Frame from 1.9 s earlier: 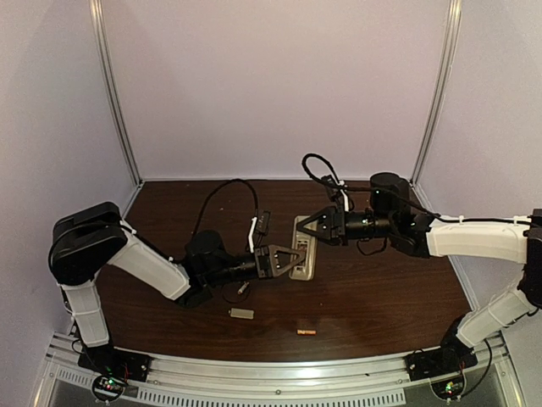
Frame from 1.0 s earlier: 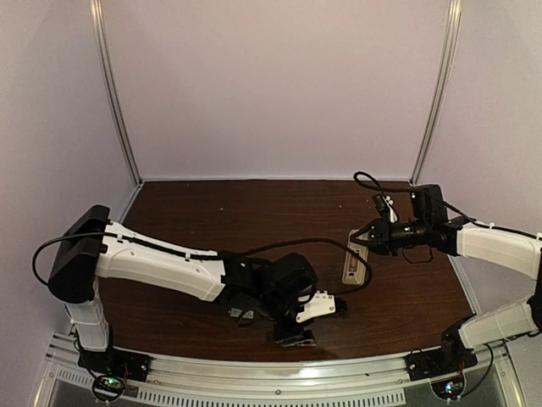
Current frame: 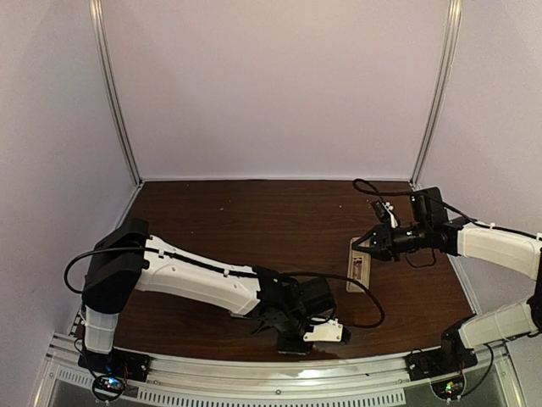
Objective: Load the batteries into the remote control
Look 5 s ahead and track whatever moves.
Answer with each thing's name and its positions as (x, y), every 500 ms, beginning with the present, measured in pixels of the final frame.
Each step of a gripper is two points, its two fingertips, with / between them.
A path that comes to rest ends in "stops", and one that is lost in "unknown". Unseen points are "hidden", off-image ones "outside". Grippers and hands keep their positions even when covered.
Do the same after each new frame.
grey remote control: (359, 265) (343, 303) (325, 315) (317, 320) (315, 325) (315, 328) (316, 331) (316, 332) (312, 324) (309, 306) (302, 293)
orange battery: hidden hidden hidden hidden (316, 341) (316, 342) (316, 344) (315, 344) (310, 332) (307, 311) (299, 297)
left gripper: (308, 349)/(307, 343) (300, 326)/(298, 322) (306, 333)/(308, 328) (311, 339)/(314, 335) (313, 341)/(317, 338) (314, 344)/(318, 341) (313, 346)/(318, 342) (308, 348)/(318, 339) (305, 331)/(309, 308) (290, 292)/(276, 268) (285, 297)/(274, 280)
right gripper: (351, 246)/(355, 249) (329, 284)/(333, 288) (308, 298)/(313, 302) (299, 304)/(304, 307) (296, 308)/(301, 311) (296, 311)/(301, 314) (296, 313)/(301, 316) (296, 314)/(302, 317) (293, 306)/(298, 309) (292, 287)/(297, 291) (288, 274)/(292, 277)

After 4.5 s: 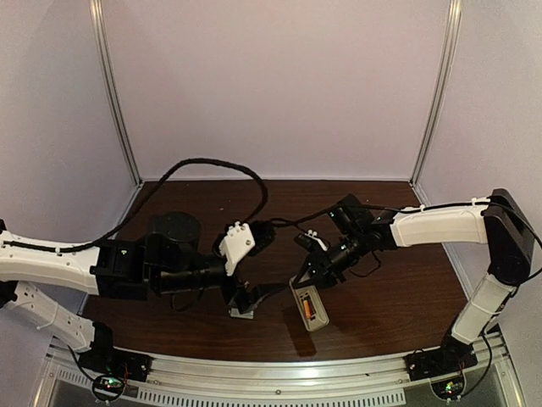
grey remote control: (309, 304) (302, 292) (297, 285) (297, 285) (297, 285) (298, 286) (302, 284) (320, 278) (319, 270) (319, 264) (331, 245)
orange battery: (307, 309) (299, 297) (294, 289) (293, 289) (294, 289) (295, 290) (300, 289) (319, 285) (312, 285) (286, 307) (261, 329)
left gripper: (286, 287)/(270, 265) (285, 298)/(274, 281) (288, 304)/(280, 292) (295, 301)/(290, 294) (301, 299)/(297, 295) (300, 297)/(297, 294) (293, 288)/(290, 287) (273, 279)/(271, 278) (270, 280)/(268, 280) (265, 287)/(262, 286) (262, 313)/(259, 311)
right gripper: (293, 285)/(297, 288) (288, 273)/(291, 276) (284, 265)/(288, 269) (283, 265)/(287, 268) (283, 265)/(286, 268) (283, 266)/(287, 270) (288, 266)/(292, 269) (306, 267)/(314, 265) (302, 270)/(311, 263) (302, 264)/(311, 256) (318, 230)/(325, 230)

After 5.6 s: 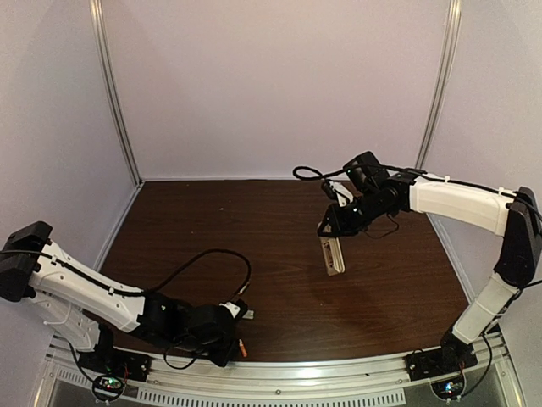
grey remote control: (331, 248) (332, 251) (318, 259) (310, 255) (306, 250) (311, 252) (330, 258) (340, 265) (343, 268) (344, 275) (335, 284)
orange battery: (242, 348) (259, 342) (272, 337) (281, 334) (284, 332) (283, 333) (283, 333) hidden hidden hidden (303, 302)
left gripper: (237, 354)/(236, 347) (236, 348)/(234, 344) (290, 292)/(288, 290) (309, 274)/(307, 272) (309, 264)/(307, 265) (307, 261)/(304, 262) (303, 296)/(300, 293) (282, 349)/(289, 343) (280, 340)/(293, 336) (282, 335)/(289, 333) (299, 308)/(302, 304)
right gripper: (318, 233)/(324, 233) (318, 235)/(324, 235) (306, 241)/(310, 244) (300, 235)/(303, 237) (296, 229)/(299, 232) (300, 231)/(304, 234) (322, 238)/(326, 242) (333, 246)/(336, 250) (336, 250)/(339, 253) (337, 257)/(340, 260) (328, 266)/(332, 269)

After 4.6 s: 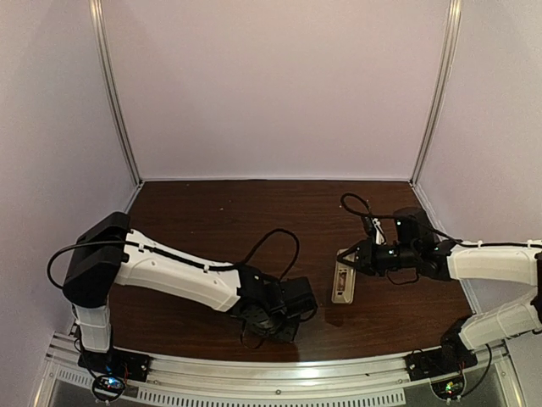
grey remote control: (344, 276) (334, 285) (321, 294) (315, 299) (310, 306) (306, 308) (304, 309) (304, 309) (303, 309) stops
orange battery: hidden (303, 302) (306, 303) (303, 309) (302, 314) (300, 315) (298, 317) (297, 315) stops
left gripper: (282, 335)/(288, 333) (302, 304)/(305, 300) (306, 305)/(308, 301) (304, 311)/(306, 307) (302, 316)/(306, 312) (301, 317)/(304, 314) (298, 319)/(302, 316) (297, 317)/(301, 314) (296, 315)/(300, 312) (296, 315)/(300, 311) (296, 303)/(296, 299)
right gripper: (337, 258)/(340, 261) (327, 267)/(330, 270) (314, 275)/(318, 278) (308, 280)/(311, 283) (303, 287)/(306, 291) (299, 288)/(302, 292) (297, 291)/(301, 295) (297, 292)/(300, 295) stops

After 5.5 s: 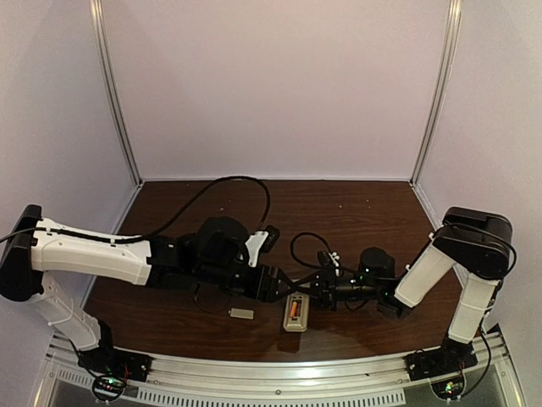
grey remote control: (297, 305) (297, 312) (297, 321) (297, 327) (296, 328) (296, 328) (296, 328) (295, 326) (295, 325) stops
orange battery: (293, 309) (294, 316) (294, 325) (294, 330) (293, 332) hidden hidden hidden hidden hidden hidden
left gripper: (296, 289)/(292, 284) (294, 312)/(286, 295) (296, 331)/(293, 309) (298, 341)/(298, 317) (299, 343)/(298, 320) (300, 342)/(298, 321) (300, 341)/(297, 321) (300, 339)/(296, 320) (299, 337)/(296, 320) stops
right gripper: (290, 286)/(294, 289) (291, 292)/(294, 295) (289, 301)/(293, 305) (288, 307)/(292, 311) (287, 309)/(291, 312) (286, 309)/(290, 312) (286, 309)/(290, 312) (286, 307)/(290, 310) (286, 305)/(290, 308) stops

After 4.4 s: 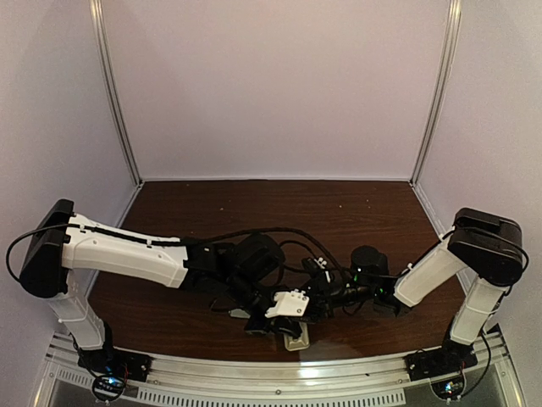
grey remote control: (295, 324) (294, 322) (292, 321) (289, 321) (289, 315) (289, 309) (290, 309) (290, 315) (290, 321) stops
left gripper: (299, 337)/(296, 320) (300, 334)/(296, 317) (298, 333)/(295, 318) (292, 333)/(293, 322) (287, 327)/(286, 310) (281, 318)/(278, 292) (280, 323)/(276, 295) (283, 333)/(282, 307) (287, 343)/(289, 319) (290, 344)/(291, 322) (291, 342)/(289, 321)
right gripper: (286, 304)/(290, 308) (286, 301)/(290, 305) (285, 300)/(288, 304) (281, 300)/(284, 304) (279, 295)/(283, 298) (278, 287)/(281, 291) (278, 288)/(281, 292) (277, 294)/(281, 298) (277, 301)/(280, 304) stops

